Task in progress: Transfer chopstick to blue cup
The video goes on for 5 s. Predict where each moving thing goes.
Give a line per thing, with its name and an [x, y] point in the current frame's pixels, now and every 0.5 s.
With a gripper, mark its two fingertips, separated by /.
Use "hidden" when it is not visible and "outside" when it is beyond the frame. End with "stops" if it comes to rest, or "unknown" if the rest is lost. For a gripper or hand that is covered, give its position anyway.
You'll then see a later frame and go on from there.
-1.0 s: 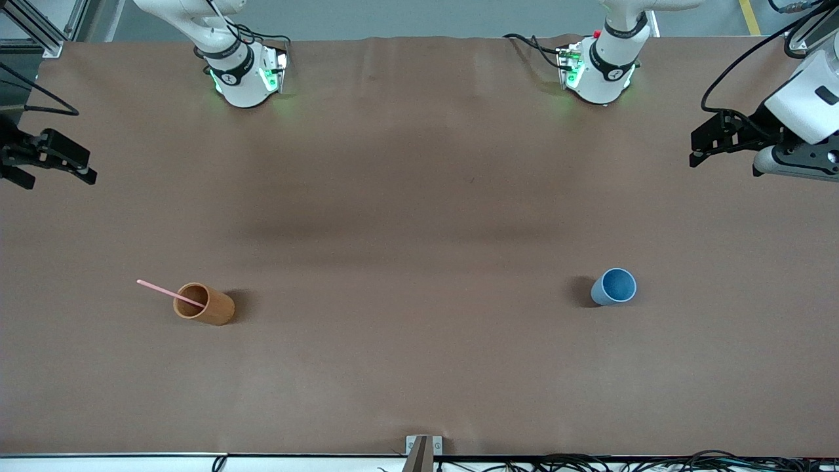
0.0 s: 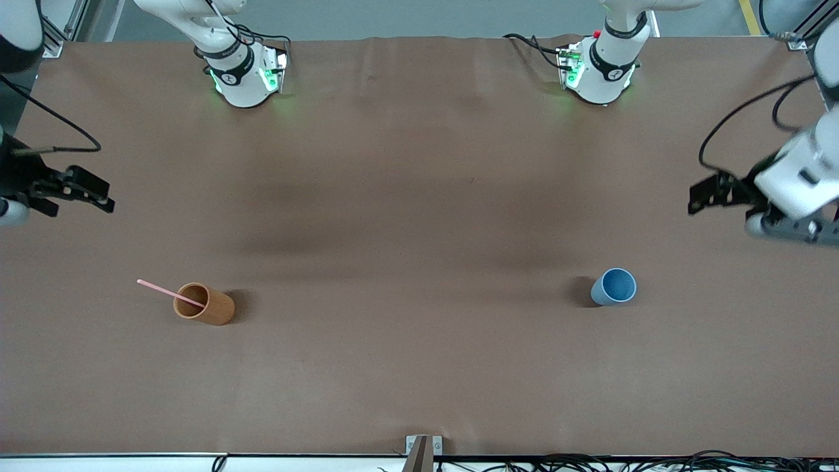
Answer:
pink chopstick: [180, 298] [180, 298] [180, 298] [180, 298] [180, 298] [180, 298] [165, 277] [149, 252] [239, 248] [330, 244] [406, 241]
blue cup: [613, 287] [613, 287] [613, 287] [612, 286] [589, 287] [495, 269] [459, 265] [439, 266] stops
robot's left gripper: [692, 208]/[745, 216] [640, 278]/[681, 284] [618, 283]/[651, 287] [625, 287]/[630, 288] [615, 291]/[617, 292] [503, 265]/[505, 264] [448, 251]/[450, 250] [449, 259]/[451, 258] [451, 264]/[461, 261] [473, 271]/[512, 260] [583, 254]/[633, 252]
robot's right gripper: [58, 212]/[111, 208] [104, 250]/[137, 247] [137, 270]/[154, 270] [148, 273]/[157, 274] [144, 278]/[149, 278] [145, 280]/[147, 280] [135, 270]/[136, 270] [105, 228]/[108, 228] [215, 208]/[219, 209] [320, 210]/[324, 211] [400, 212]/[405, 213]

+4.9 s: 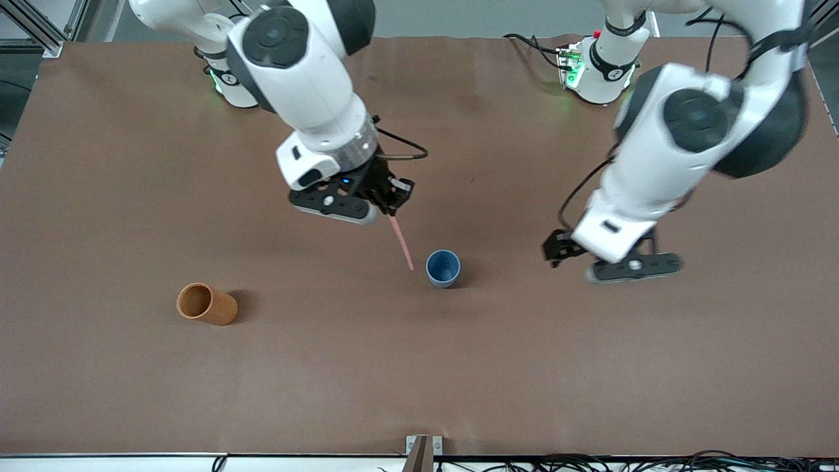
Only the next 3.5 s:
pink chopstick: [401, 241] [426, 241] [438, 249] [444, 255] [432, 255] stops
robot's left gripper: [556, 262]/[604, 257] [671, 203]/[728, 212] [686, 172]/[746, 182] stops
robot's right gripper: [390, 210]/[395, 211] [417, 214]/[421, 215] [427, 217]/[431, 218] [435, 235]/[443, 236] [413, 234]/[438, 238] [240, 230]/[288, 242] [66, 213]/[116, 222] [9, 167]/[64, 173]

